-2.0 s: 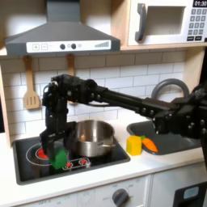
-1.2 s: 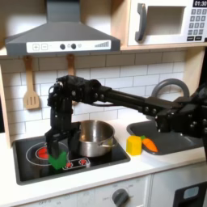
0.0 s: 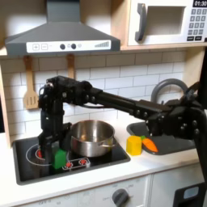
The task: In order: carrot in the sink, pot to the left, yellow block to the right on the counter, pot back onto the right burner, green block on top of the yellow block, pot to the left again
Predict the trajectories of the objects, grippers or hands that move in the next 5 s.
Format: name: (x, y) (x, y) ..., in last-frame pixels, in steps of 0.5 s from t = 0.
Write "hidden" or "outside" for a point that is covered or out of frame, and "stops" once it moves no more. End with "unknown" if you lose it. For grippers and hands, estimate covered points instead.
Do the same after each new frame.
green block: (58, 158) (58, 158) (58, 158) (58, 154) (59, 145) (80, 126) (100, 123) (118, 124) (131, 125) (135, 128) (136, 131)
gripper: (55, 150) (57, 157) (59, 160) (58, 157) (60, 146) (80, 126) (102, 122) (121, 123) (133, 128) (136, 131) (136, 132)

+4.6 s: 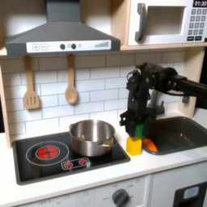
green block: (136, 129) (136, 131) (136, 133) (136, 133) (136, 133) (137, 133) (136, 133) stops
gripper: (136, 131) (136, 133) (136, 134) (136, 137) (137, 137) (137, 135) (137, 136) (137, 136) (137, 136) (136, 129) (133, 122)

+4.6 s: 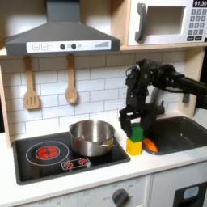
silver metal pot: (93, 138) (93, 138) (93, 138) (93, 138) (93, 138) (93, 138) (92, 139) (92, 140) (89, 142) (82, 144) (75, 146)
gripper: (135, 127) (133, 121) (124, 118) (108, 123) (98, 127) (94, 133) (92, 141) (92, 143) (82, 140) (73, 141) (67, 141)

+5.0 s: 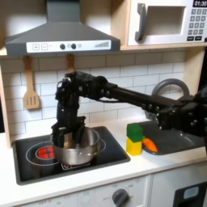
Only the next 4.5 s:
gripper: (67, 141) (65, 141) (76, 134) (90, 120) (109, 117) (140, 127) (156, 133) (158, 131) stops

